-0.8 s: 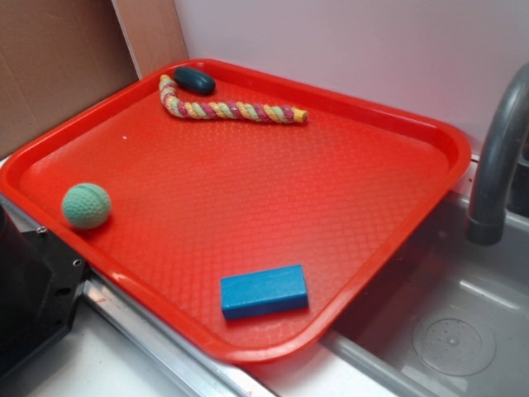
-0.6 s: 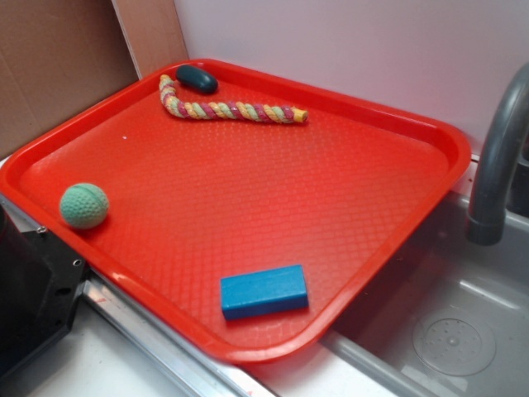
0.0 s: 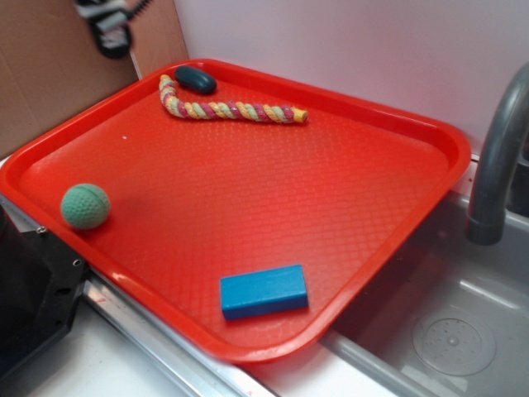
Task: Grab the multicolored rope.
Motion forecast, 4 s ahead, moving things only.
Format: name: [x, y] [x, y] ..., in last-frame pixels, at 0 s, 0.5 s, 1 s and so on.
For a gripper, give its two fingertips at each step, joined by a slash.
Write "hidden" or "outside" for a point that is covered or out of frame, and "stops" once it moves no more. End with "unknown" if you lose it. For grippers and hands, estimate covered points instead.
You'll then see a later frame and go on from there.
multicolored twisted rope: [224, 109] [224, 110] [225, 112] [225, 113] [226, 114] [213, 107] [149, 69] [103, 51] [112, 47]
robot's right gripper: [111, 32]/[129, 60] [225, 74]/[225, 103] [247, 105]/[248, 137] [261, 116]/[262, 140] [262, 121]/[263, 135] [255, 121]/[257, 134] [164, 62]/[176, 73] outside/[152, 7] outside

